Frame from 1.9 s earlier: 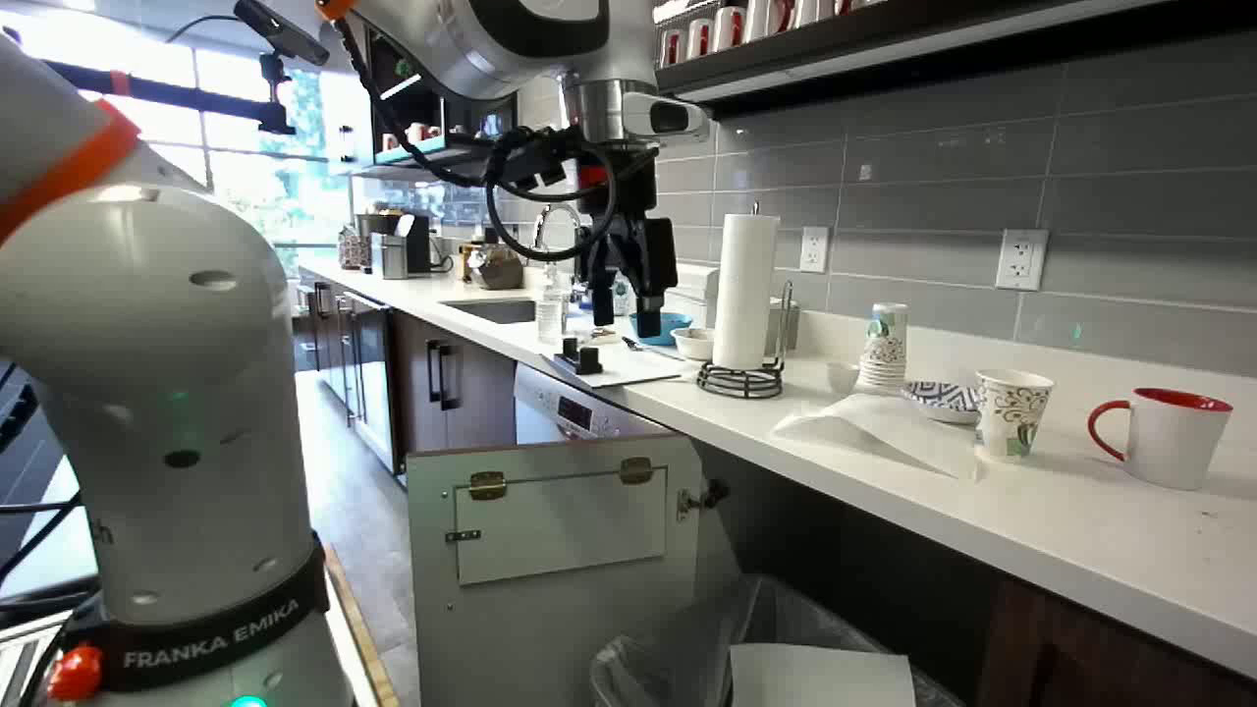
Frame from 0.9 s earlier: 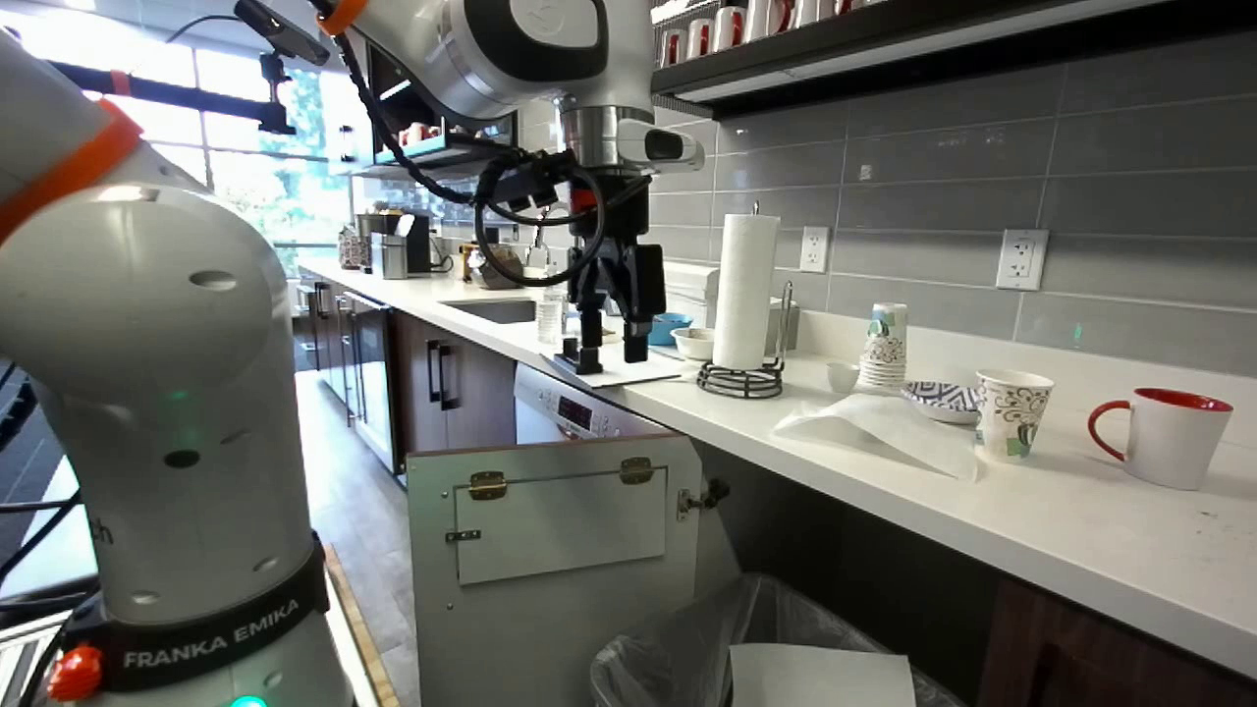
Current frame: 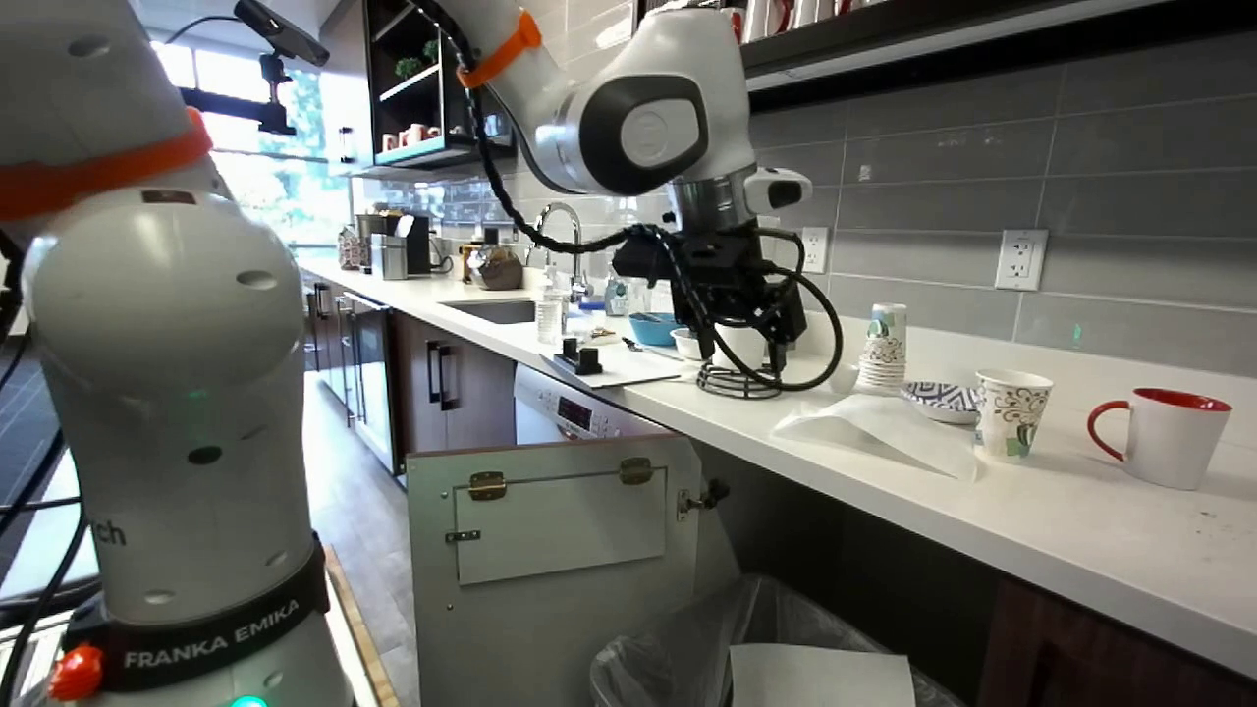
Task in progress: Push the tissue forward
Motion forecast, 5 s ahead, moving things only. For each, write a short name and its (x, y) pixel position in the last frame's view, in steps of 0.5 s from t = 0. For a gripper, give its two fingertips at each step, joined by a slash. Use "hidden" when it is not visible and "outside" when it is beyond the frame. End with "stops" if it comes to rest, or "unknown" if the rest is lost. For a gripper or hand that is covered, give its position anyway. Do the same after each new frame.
gripper: (776, 367)/(710, 356) (783, 388)/(721, 368) (792, 394)/(730, 373) (825, 389)/(762, 371) (847, 425)/(783, 404) (837, 448)/(777, 421) (842, 448)/(783, 421) (850, 452)/(791, 426) (866, 449)/(807, 424) (875, 452)/(816, 427) (878, 450)/(820, 424)

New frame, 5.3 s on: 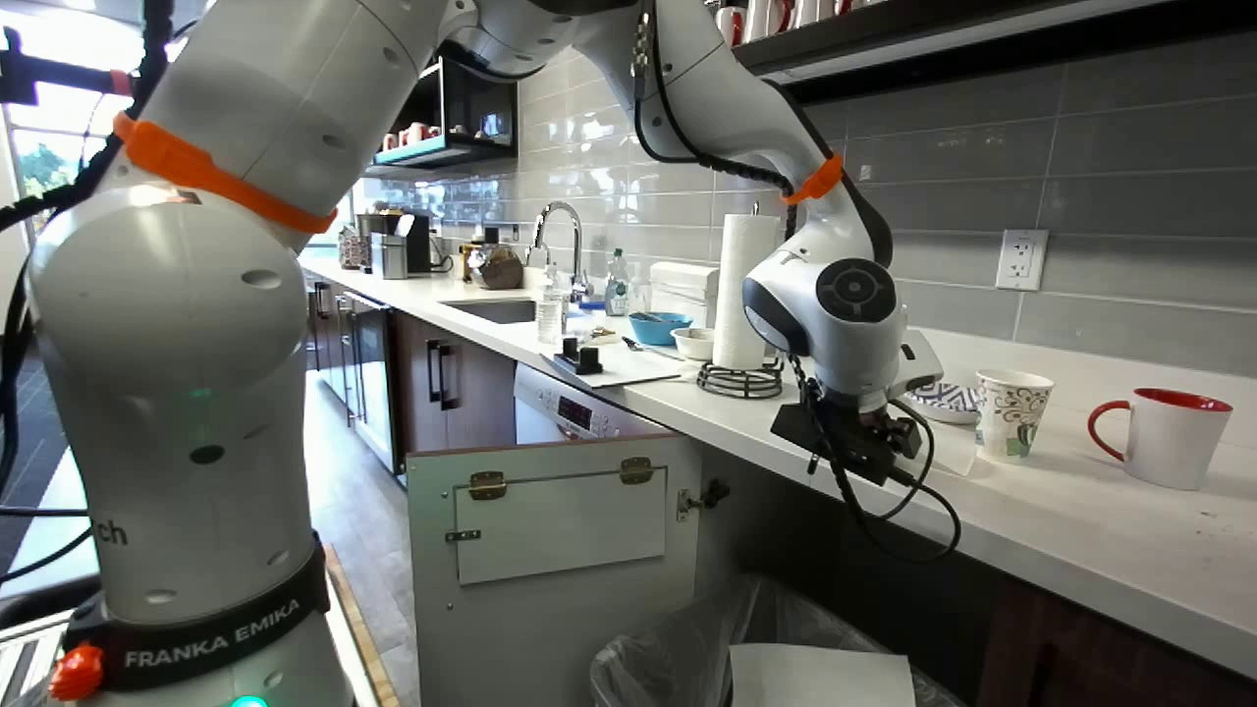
white paper tissue: (882, 428) (888, 423) (894, 418) (897, 415) (900, 412) (901, 411) (897, 416) (893, 421) (888, 425) stops
gripper: (881, 451)/(823, 425) (886, 449)/(828, 424) (889, 448)/(831, 424) (893, 445)/(835, 422) (892, 442)/(843, 423) (886, 440)/(854, 427) (881, 437)/(859, 428) (877, 437)/(855, 428) (854, 443)/(831, 436) (825, 445)/(801, 439) (800, 439)/(775, 434)

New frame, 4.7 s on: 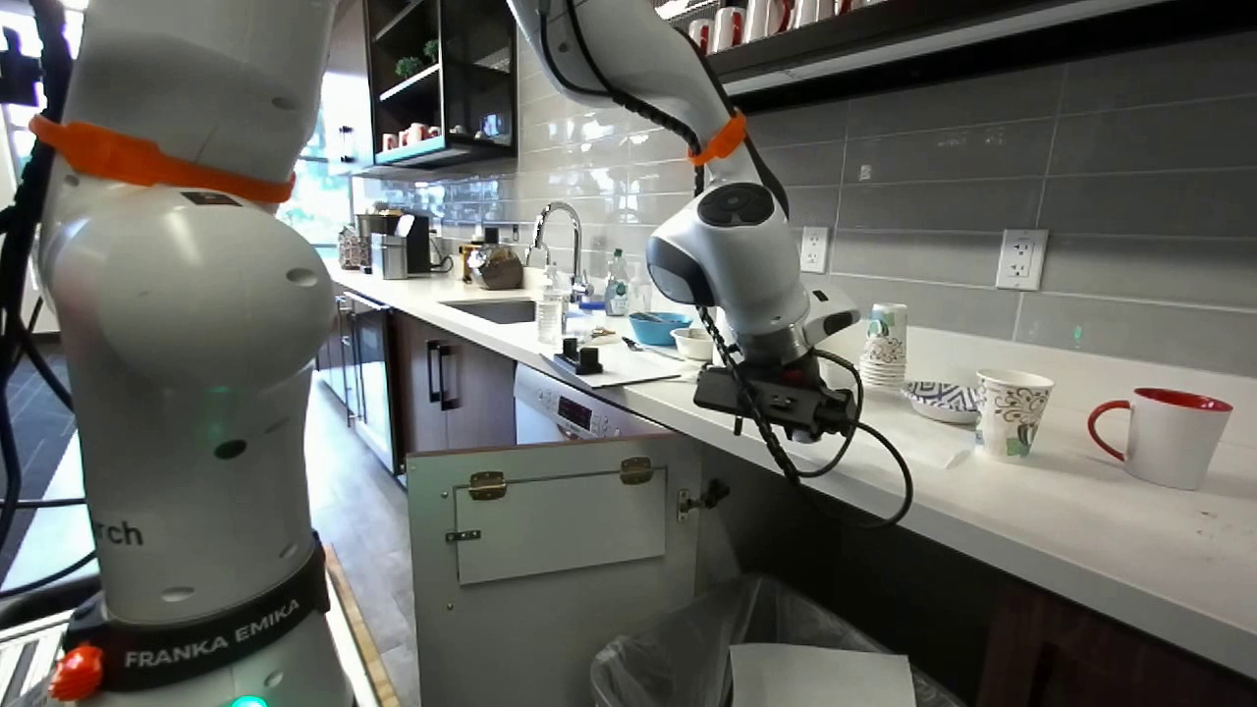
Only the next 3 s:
gripper: (817, 441)/(793, 435) (785, 453)/(760, 446) (750, 492)/(726, 482) (754, 492)/(731, 479) (788, 494)/(737, 464) (804, 494)/(744, 458) (785, 466)/(729, 429)

